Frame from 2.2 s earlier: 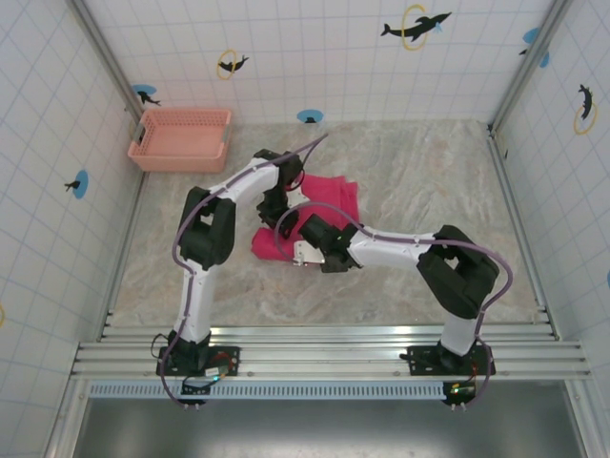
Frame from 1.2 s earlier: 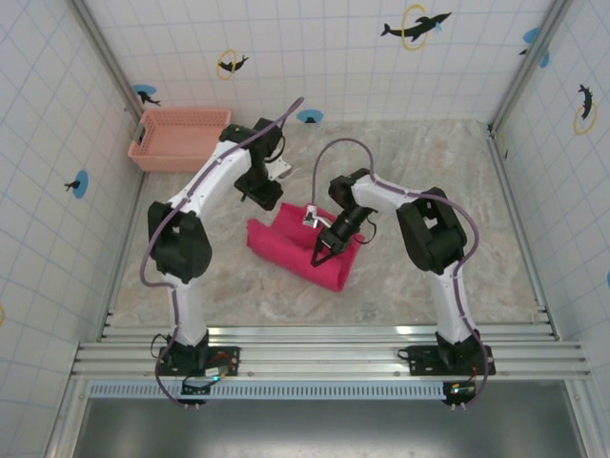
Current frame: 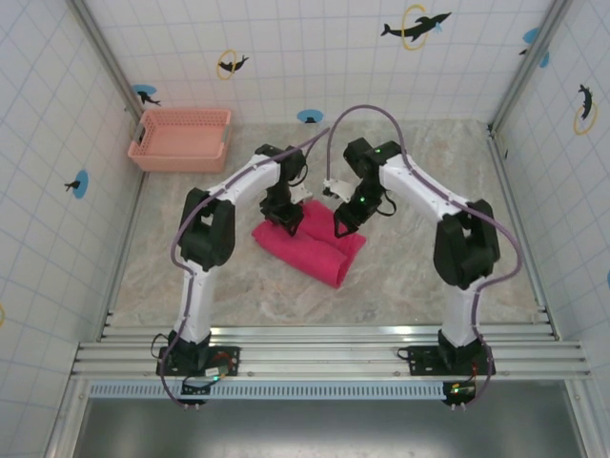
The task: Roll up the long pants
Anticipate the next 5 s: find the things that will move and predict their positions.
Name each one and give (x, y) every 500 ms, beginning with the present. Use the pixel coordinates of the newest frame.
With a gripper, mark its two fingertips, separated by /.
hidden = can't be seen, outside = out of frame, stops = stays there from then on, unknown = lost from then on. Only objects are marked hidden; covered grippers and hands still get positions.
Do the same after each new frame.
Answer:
pink long pants: (309, 241) (307, 241) (306, 238) (303, 239) (290, 267) (292, 252) (299, 247) (300, 234) (310, 227) (319, 220) (315, 225)
robot's left gripper: (278, 225)/(292, 235) (279, 225)/(293, 235) (278, 227)/(293, 236) (277, 227)/(293, 238) (273, 214)/(292, 227) (251, 211)/(278, 227) (254, 249)/(286, 252) (269, 251)/(297, 242) (280, 235)/(306, 222) (288, 221)/(311, 206) (306, 173)/(332, 168)
robot's right gripper: (337, 237)/(348, 226) (318, 284)/(325, 259) (323, 272)/(327, 252) (325, 264)/(325, 258) (311, 280)/(313, 277) (308, 252)/(310, 254) (312, 247)/(314, 250) (316, 238)/(317, 241) stops

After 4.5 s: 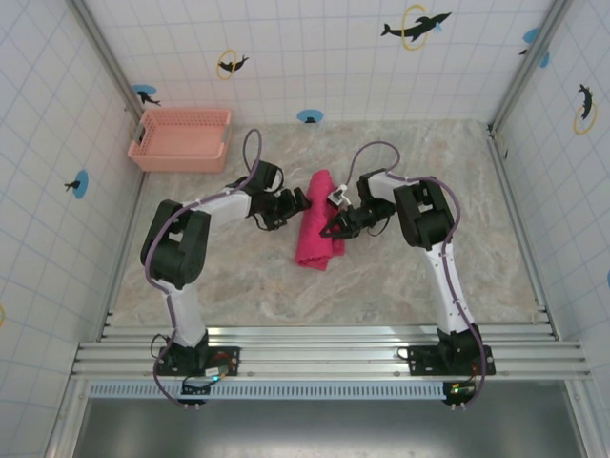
pink long pants: (319, 220) (315, 225) (316, 232) (316, 236) (316, 238) (315, 240) (315, 241) (315, 241) (316, 241) (311, 235) (299, 236)
robot's left gripper: (288, 221)/(311, 207) (306, 174)/(331, 168) (307, 199)/(333, 197) (306, 204)/(334, 204) (303, 207)/(331, 209) (295, 212)/(324, 214) (291, 215)/(320, 219) (290, 216)/(319, 220) (288, 217)/(318, 221) (281, 215)/(310, 217) (267, 212)/(296, 211)
robot's right gripper: (321, 237)/(321, 238) (321, 239)/(321, 240) (324, 241)/(324, 243) (372, 220)/(371, 224) (386, 203)/(408, 189) (359, 233)/(389, 214) (309, 248)/(336, 236) (312, 249)/(336, 234) (314, 244)/(337, 228) (310, 237)/(328, 222) (304, 234)/(311, 230)

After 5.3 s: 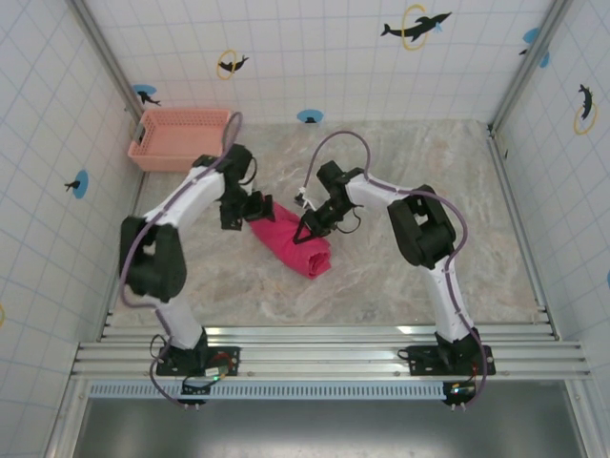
pink long pants: (291, 239) (294, 235) (298, 232) (298, 215) (286, 142) (240, 82) (188, 104) (179, 138) stops
robot's left gripper: (243, 228)/(274, 221) (250, 270)/(273, 249) (276, 235)/(289, 212) (303, 219)/(305, 212) (323, 188)/(324, 182) (229, 67)/(227, 61) (171, 90)/(169, 84) (178, 142)/(172, 127) (173, 134)/(164, 107) (162, 156)/(155, 125) (178, 165)/(204, 154)
robot's right gripper: (297, 243)/(302, 242) (297, 241)/(302, 243) (300, 239)/(304, 241) (307, 233)/(312, 236) (336, 215)/(345, 221) (372, 239)/(382, 248) (365, 246)/(376, 253) (359, 243)/(371, 249) (354, 234)/(366, 239) (352, 222)/(364, 227) (385, 189)/(409, 194)

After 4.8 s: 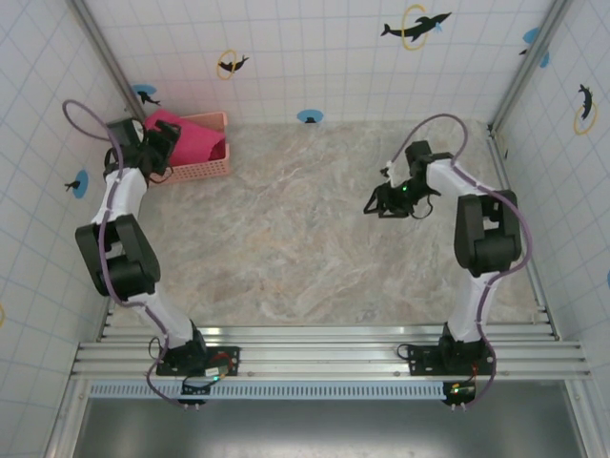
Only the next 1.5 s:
robot's left gripper: (169, 154)/(180, 128) (202, 227)/(231, 228) (217, 207)/(247, 219) (214, 206)/(244, 216)
robot's right gripper: (364, 211)/(378, 216) (402, 203)/(431, 204) (405, 207)/(436, 200) (401, 214)/(432, 207)

